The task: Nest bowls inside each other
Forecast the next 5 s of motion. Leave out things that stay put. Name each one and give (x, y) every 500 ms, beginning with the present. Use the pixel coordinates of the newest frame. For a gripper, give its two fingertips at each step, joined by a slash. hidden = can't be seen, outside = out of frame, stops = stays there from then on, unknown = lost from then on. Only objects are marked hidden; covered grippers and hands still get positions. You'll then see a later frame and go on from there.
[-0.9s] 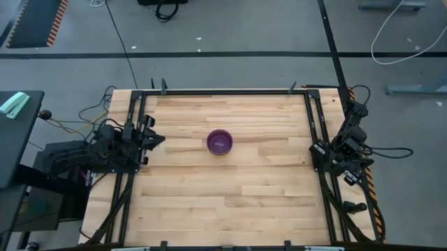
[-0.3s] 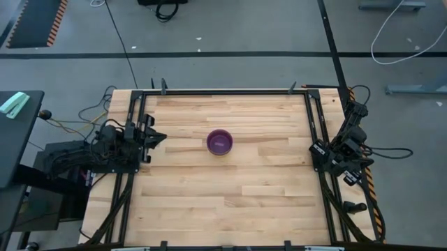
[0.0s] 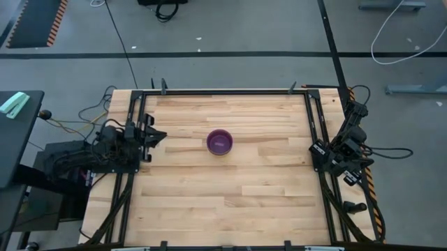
robot's left gripper: (166, 134)/(166, 135) (165, 131)/(165, 132) (169, 132)/(169, 133) (173, 140)/(173, 142) stops
robot's right gripper: (328, 173)/(325, 170) (335, 170)/(331, 168) (321, 190)/(317, 187) (328, 201)/(324, 199) (321, 202)/(317, 200) (315, 199)/(312, 197) stops

